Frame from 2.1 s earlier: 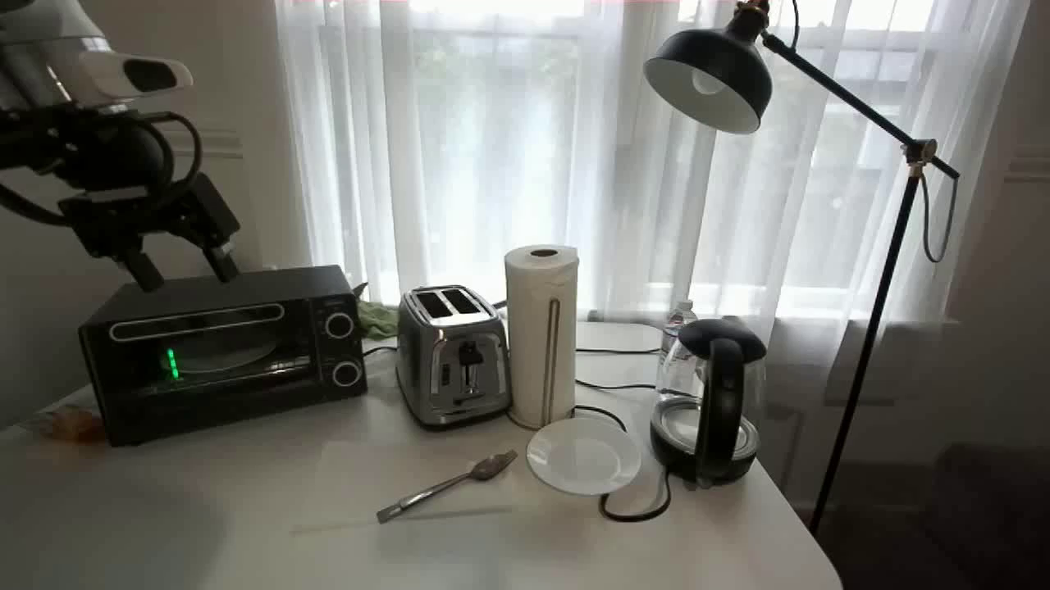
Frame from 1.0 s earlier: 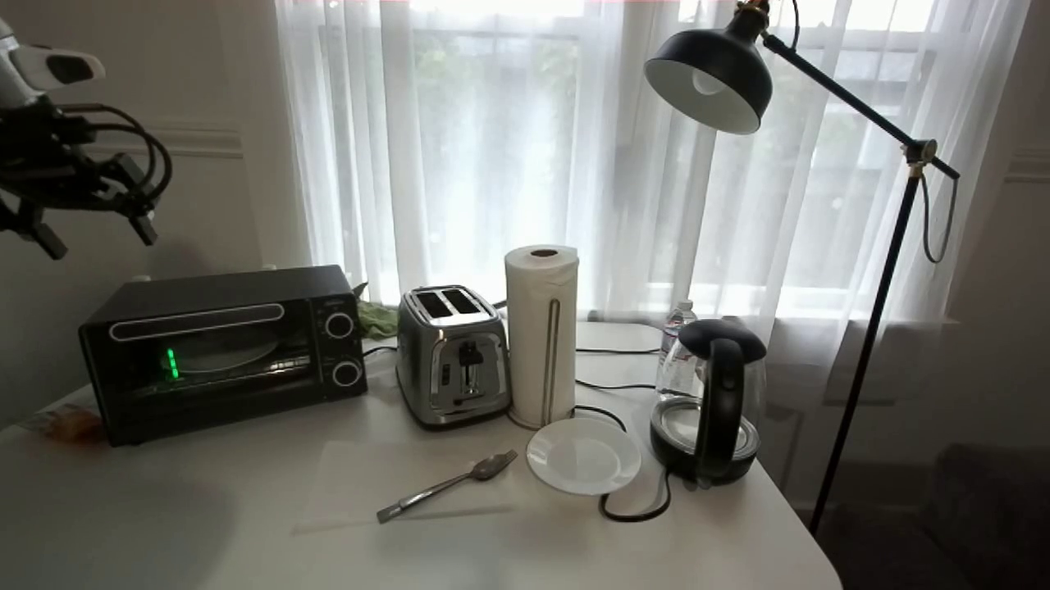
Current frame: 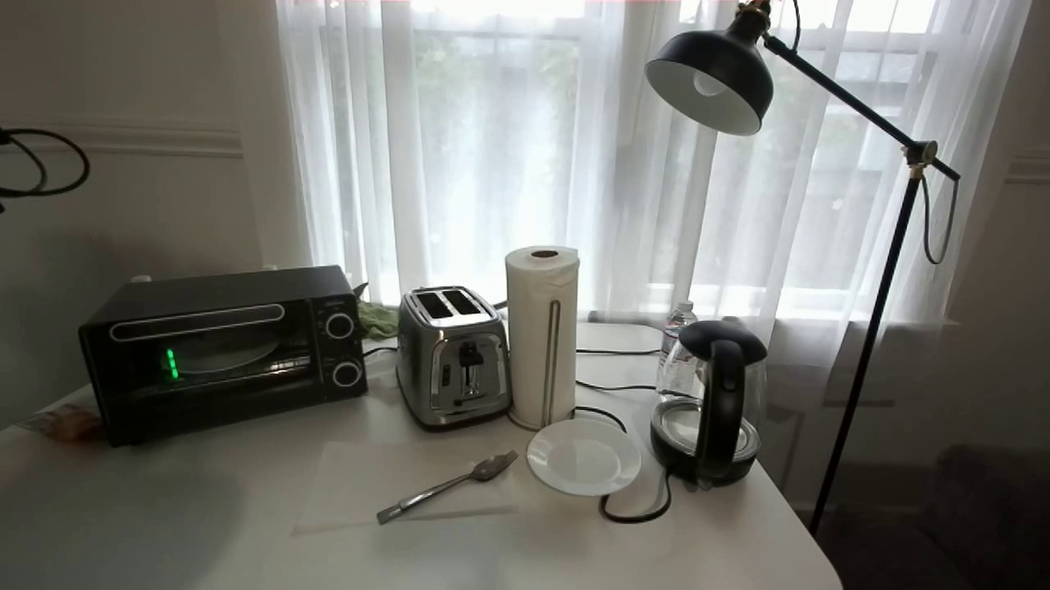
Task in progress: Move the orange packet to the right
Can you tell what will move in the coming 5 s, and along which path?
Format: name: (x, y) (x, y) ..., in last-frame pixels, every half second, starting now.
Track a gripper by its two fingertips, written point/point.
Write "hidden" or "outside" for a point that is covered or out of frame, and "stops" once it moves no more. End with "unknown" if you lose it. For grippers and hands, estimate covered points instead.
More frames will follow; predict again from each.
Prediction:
orange snack packet: (74, 421) (74, 421) (74, 421) (74, 421) (74, 421) (74, 421) (74, 421) (76, 421) (80, 420) (66, 384) (34, 333)
gripper: outside outside outside outside (13, 369)/outside (45, 380)/outside (52, 392)/(3, 432) (48, 410)/(29, 428) (44, 417)/(44, 417) (46, 347)/(46, 348) (26, 280)/(26, 280)

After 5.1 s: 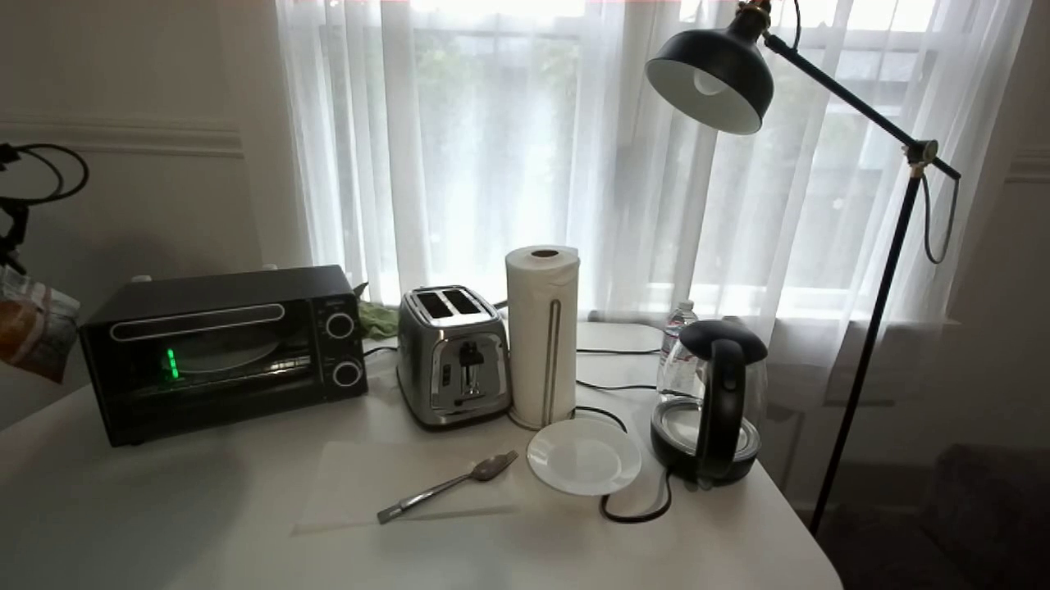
orange snack packet: (30, 326) (5, 275) (43, 228) (157, 253) (230, 272) (260, 270) (429, 274) (545, 272) (610, 268) (617, 279) (623, 289)
gripper: (23, 274)/(23, 274) outside (46, 155)/(45, 155) (179, 179)/(178, 179) (233, 190)/(233, 190) (261, 193)/(261, 193) (447, 200)/(446, 201) (558, 203)/(558, 203) (622, 206)/(621, 206) (618, 204)/(617, 204) (619, 220)/(619, 220)

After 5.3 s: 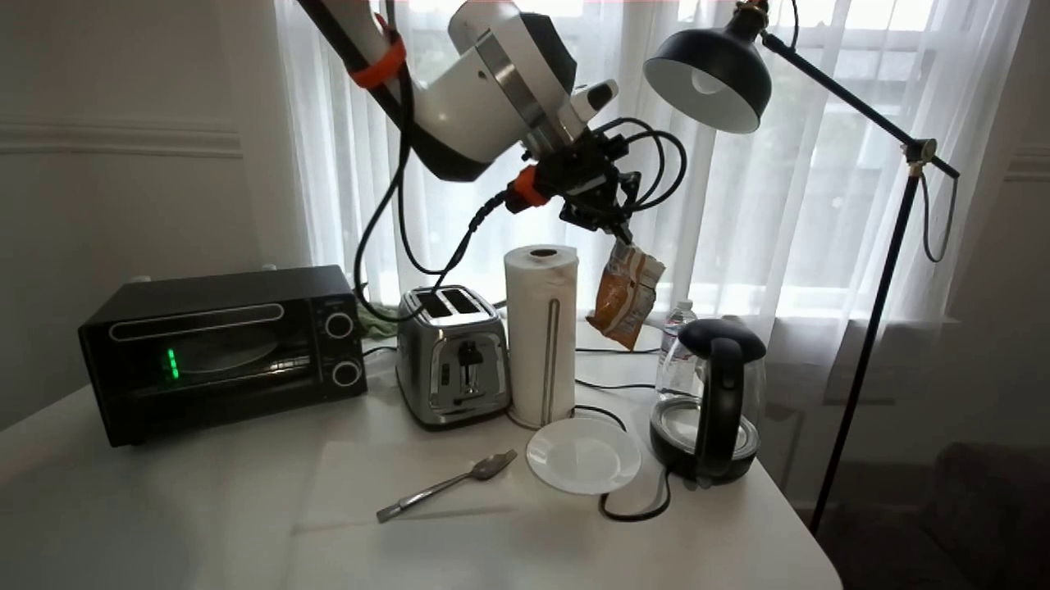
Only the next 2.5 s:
orange snack packet: (627, 295) (636, 326) (616, 362) (606, 380) stops
gripper: (629, 240)/(629, 240) (637, 279)/(637, 279) (650, 270)/(633, 274) (641, 234)/(600, 242) (589, 177)/(536, 186) (504, 135)/(442, 134)

